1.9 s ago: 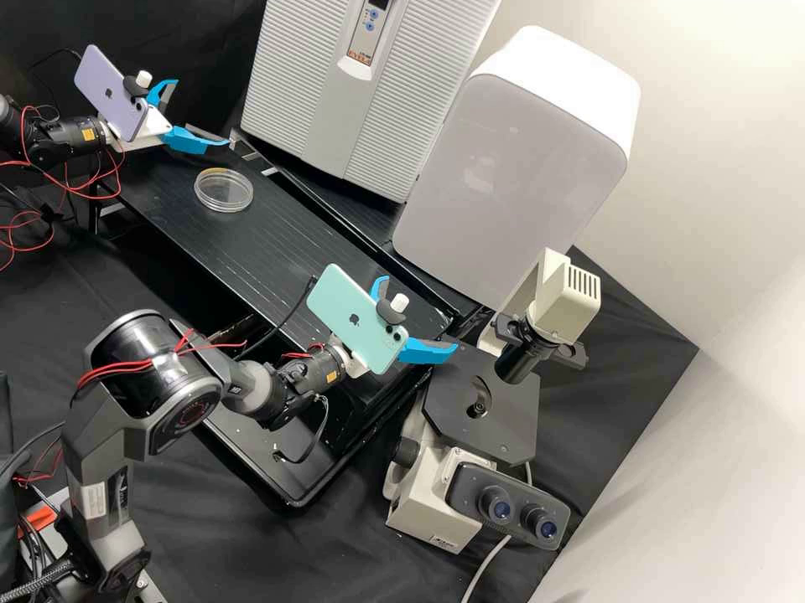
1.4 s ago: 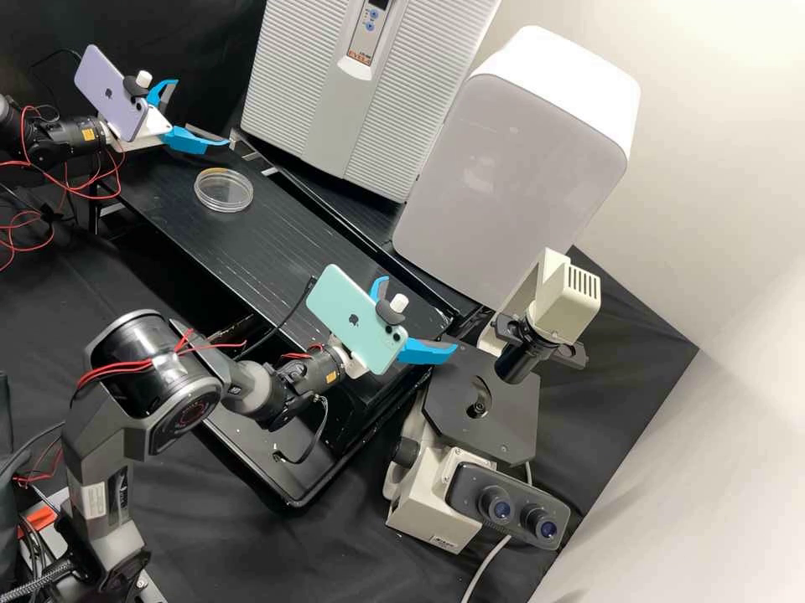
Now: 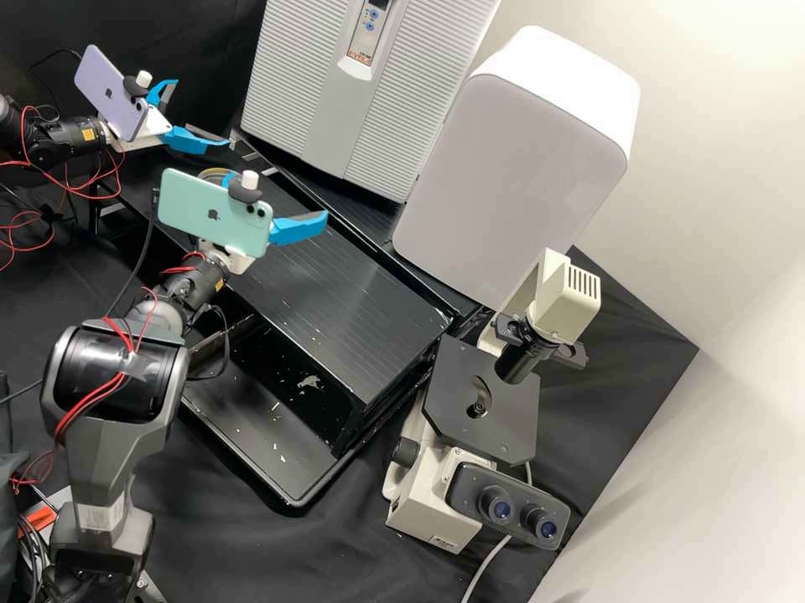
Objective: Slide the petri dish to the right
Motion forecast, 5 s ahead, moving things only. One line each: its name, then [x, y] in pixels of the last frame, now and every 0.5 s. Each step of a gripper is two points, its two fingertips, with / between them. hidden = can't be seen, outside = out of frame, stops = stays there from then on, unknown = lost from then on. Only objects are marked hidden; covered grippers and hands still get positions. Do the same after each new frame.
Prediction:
clear petri dish base: [224, 192] [224, 192] [224, 192] [224, 192] [227, 192] [228, 192] [231, 192] [236, 192] [239, 192] [240, 194] [247, 204]
clear petri dish lid: [224, 188] [224, 188] [224, 188] [224, 189] [227, 190] [228, 190] [231, 190] [236, 190] [239, 190] [240, 191] [248, 201]
robot's right gripper: [323, 213]/[231, 175] [301, 193]/[206, 162] [282, 219]/[191, 184] [279, 216]/[189, 183] [284, 212]/[196, 180] [268, 201]/[217, 182] [268, 198]/[217, 180] [268, 199]/[217, 183] [267, 200]/[216, 183] [269, 201]/[218, 184] [272, 218]/[221, 201]

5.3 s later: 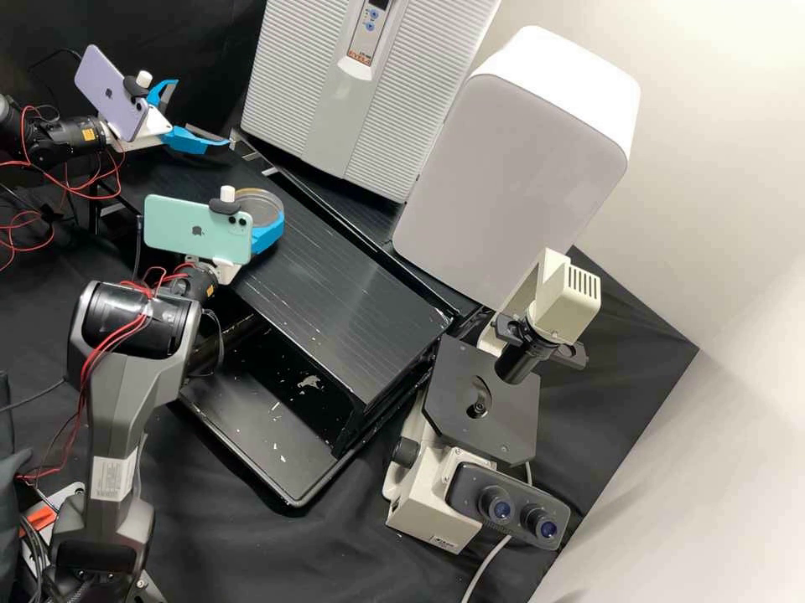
clear petri dish base: [254, 214] [284, 247] [310, 271] [326, 285] [352, 302] [366, 312] stops
clear petri dish lid: [255, 211] [285, 244] [310, 268] [327, 281] [353, 299] [367, 310] [367, 310] [367, 310] stops
robot's right gripper: [282, 229]/[230, 214] [314, 269]/[264, 249] [342, 305]/[292, 280] [349, 316]/[297, 295] [387, 345]/[341, 314] [400, 360]/[321, 306] [403, 358]/[325, 303] [397, 355]/[323, 300] [379, 336]/[335, 303] [380, 333]/[335, 300] [383, 329]/[339, 295]

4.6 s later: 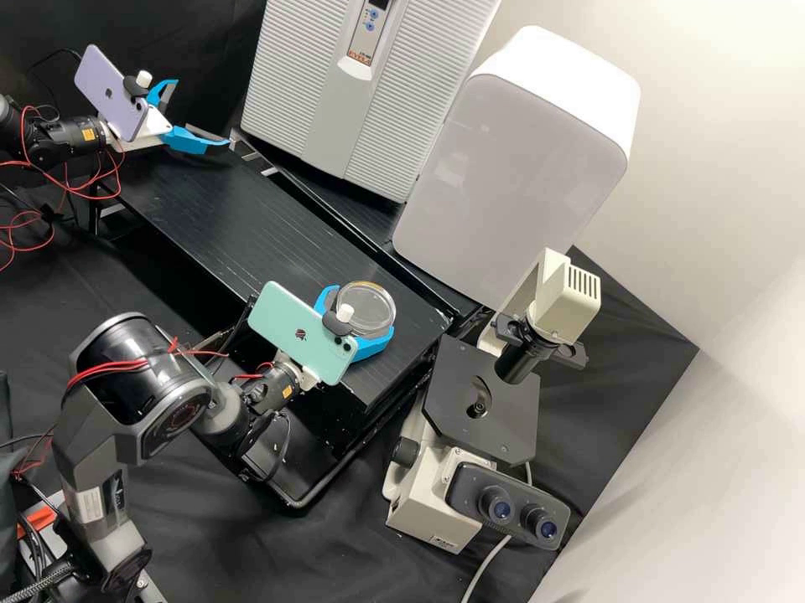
clear petri dish base: [365, 310] [365, 308] [377, 313] [377, 312] [376, 312] [376, 312] [376, 312] [376, 312] [377, 315] [380, 316] [385, 317]
clear petri dish lid: [365, 308] [365, 303] [378, 313] [379, 317] [380, 320] [380, 320] [380, 320] [379, 318] [379, 314] [382, 315] [387, 330]
robot's right gripper: [380, 333]/[336, 299] [384, 328]/[340, 293] [415, 349]/[339, 287] [414, 348]/[339, 286] [397, 348]/[320, 287] [390, 350]/[314, 288] [383, 340]/[340, 302] [387, 340]/[345, 303] [390, 341]/[348, 303] [404, 356]/[333, 291] [412, 358]/[343, 291]

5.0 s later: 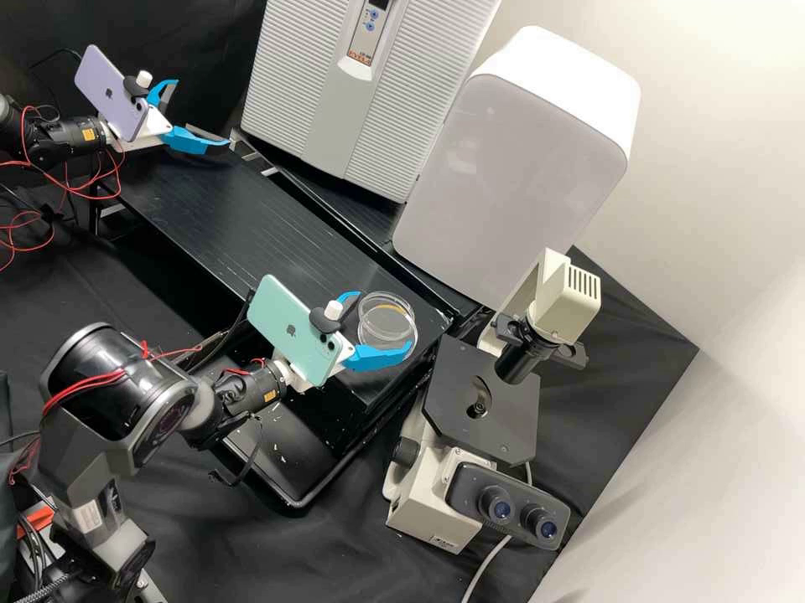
robot's right gripper: [412, 358]/[343, 291] [411, 359]/[342, 291] [394, 380]/[328, 306] [393, 383]/[328, 309] [406, 383]/[341, 309] [402, 378]/[335, 307] [395, 360]/[355, 321] [395, 361]/[355, 320] [395, 360]/[356, 318] [395, 359]/[356, 317] [398, 354]/[359, 312]

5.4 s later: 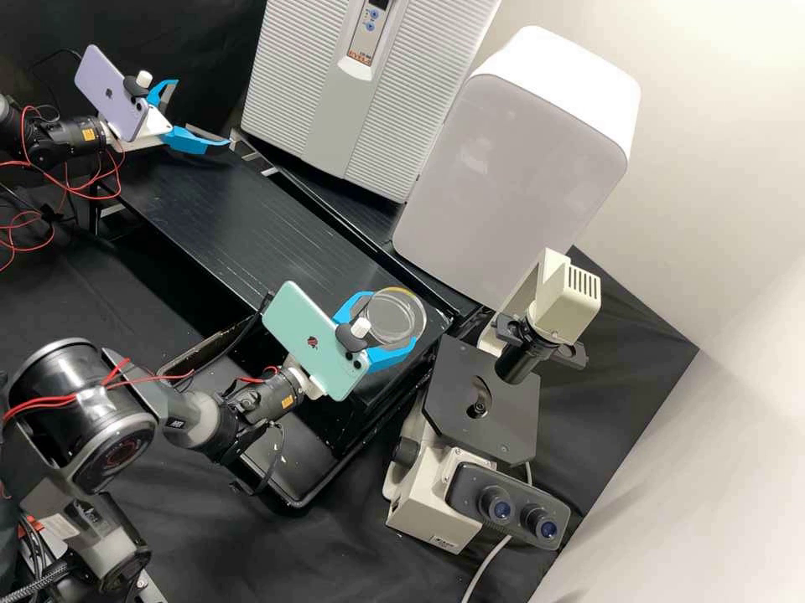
clear petri dish lid: [395, 317] [398, 299] [386, 302] [376, 304] [381, 307] [384, 309] stops
robot's right gripper: [410, 341]/[370, 298] [411, 310]/[366, 272] [390, 316]/[346, 283] [396, 321]/[353, 287] [403, 326]/[360, 292] [401, 328]/[358, 294] [406, 335]/[363, 299] [416, 351]/[343, 289] [414, 349]/[341, 287] [411, 352]/[337, 290] [397, 342]/[352, 305]

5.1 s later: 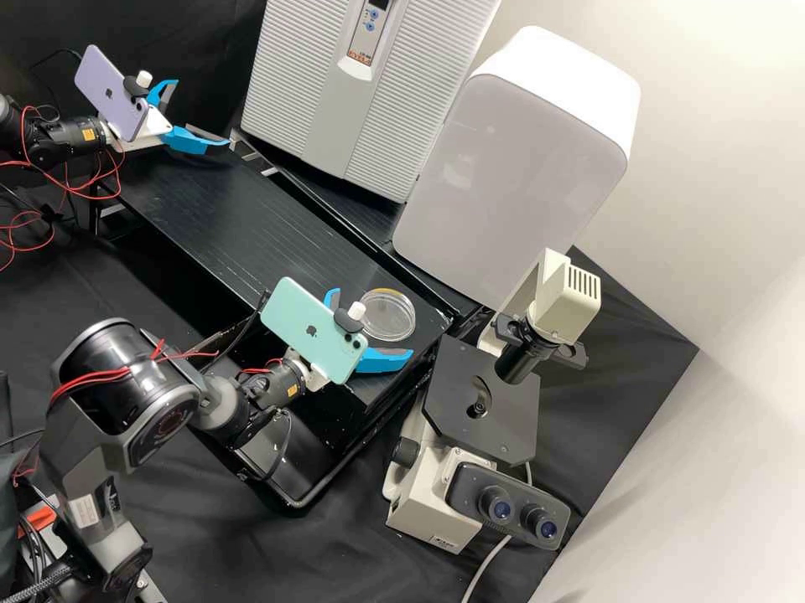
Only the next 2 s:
robot's right gripper: [396, 343]/[354, 306] [397, 339]/[355, 303] [398, 342]/[356, 305] [398, 343]/[357, 306] [411, 358]/[340, 294]

